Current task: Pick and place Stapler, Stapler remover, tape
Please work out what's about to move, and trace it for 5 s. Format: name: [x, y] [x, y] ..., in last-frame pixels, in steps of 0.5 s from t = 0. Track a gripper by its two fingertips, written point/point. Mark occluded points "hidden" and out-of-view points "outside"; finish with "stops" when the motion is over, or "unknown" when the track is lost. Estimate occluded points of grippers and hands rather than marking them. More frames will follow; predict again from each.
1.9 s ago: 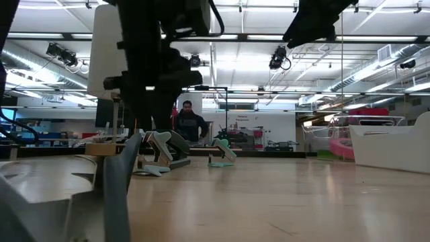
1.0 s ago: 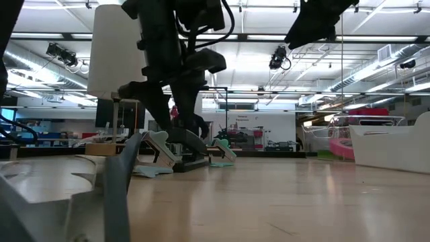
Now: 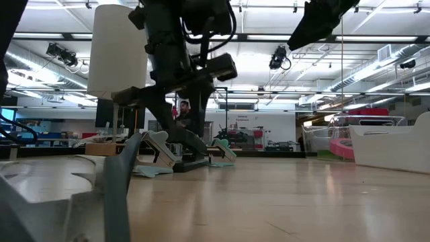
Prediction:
black stapler: [185, 151] [192, 151] [185, 147] [218, 60] [244, 24] [253, 9] [250, 9] [252, 6] stops
mint green staple remover: [222, 153] [231, 153] stops
robot's left gripper: [177, 145]/[201, 138] [187, 166]/[208, 161] [179, 156]/[192, 154] [218, 67]/[228, 59] [243, 20]/[252, 9] [252, 14]/[260, 2] [246, 12]/outside [255, 1]/outside [252, 5]/outside stops
robot's right gripper: [289, 44]/[290, 48] [289, 45]/[290, 49] [290, 46]/[291, 50] [295, 39]/[292, 46] outside outside outside/[270, 2] outside outside outside outside

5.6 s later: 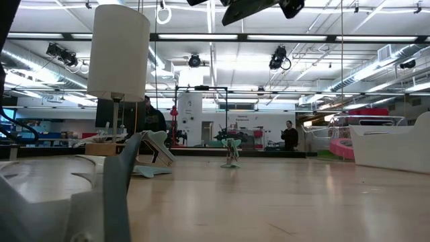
black stapler: [252, 2] [255, 2] [255, 3] [267, 11] [329, 28] [394, 27] hidden hidden hidden hidden hidden
robot's left gripper: [253, 4]/outside [259, 0]/outside [258, 2]/outside [253, 7]/outside [250, 7]/outside outside outside outside stops
robot's right gripper: outside outside outside outside [349, 17]/[340, 27] outside/[407, 9] outside outside outside outside outside

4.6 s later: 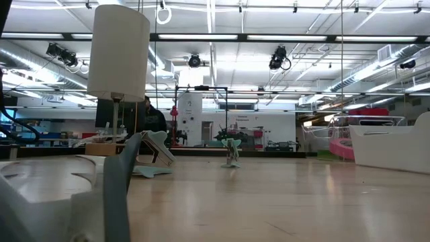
mint green staple remover: [153, 155] [153, 155] [153, 155] [153, 155] [153, 155] [151, 155] [147, 155] [150, 152] [187, 116] hidden hidden
robot's left gripper: outside outside outside [206, 58]/[226, 40] [148, 77]/[173, 68] [135, 118]/[157, 124] [131, 146]/[151, 158] [128, 167]/[135, 174] [171, 125]/[179, 127] outside outside

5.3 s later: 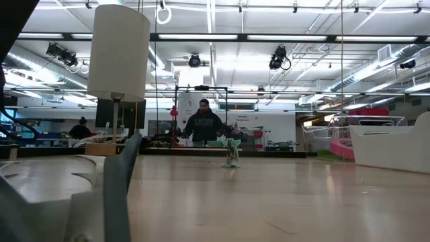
mint green staple remover: hidden hidden hidden [381, 42] [394, 54] [406, 65] hidden hidden hidden hidden hidden
robot's left gripper: outside outside outside [265, 22]/[284, 6] [243, 25]/[258, 16] [247, 24]/[264, 14] [247, 36]/[264, 32] [220, 102]/[238, 103] [230, 128]/[252, 127] [223, 161]/[246, 163] [228, 159]/[237, 160]
robot's right gripper: outside outside outside [373, 25]/[372, 26] [394, 57]/[393, 58] [407, 68]/[404, 69] [404, 76]/[401, 77] [389, 67]/[386, 68] [385, 53]/[381, 56] [383, 40]/[378, 45] [383, 40]/[378, 45]

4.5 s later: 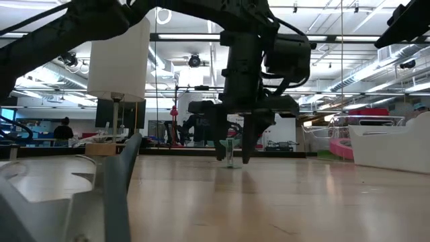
mint green staple remover: [231, 153] [232, 152] [245, 104] hidden hidden hidden hidden hidden hidden [385, 44] hidden
robot's left gripper: [223, 161]/[246, 163] [228, 159]/[237, 160] [246, 109]/[254, 106] outside outside outside outside outside [293, 13]/[303, 4] [259, 34]/[266, 28] [258, 34]/[266, 28]
robot's right gripper: [383, 40]/[378, 45] [383, 40]/[378, 45] [383, 32]/[378, 38] outside outside outside outside outside outside [391, 39]/[391, 39] [396, 43]/[394, 45]

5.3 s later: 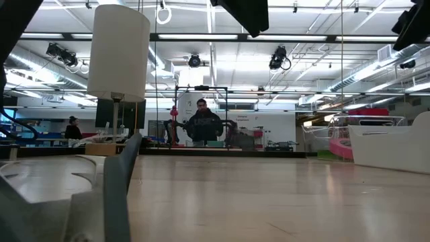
robot's left gripper: [258, 34]/[266, 28] [249, 37]/[256, 32] [209, 38]/[214, 35] [133, 51]/[131, 47] outside outside outside outside outside [26, 144]/outside [37, 161]/outside
robot's right gripper: [404, 43]/[399, 49] [405, 39]/[400, 43] outside outside outside outside outside outside outside outside outside

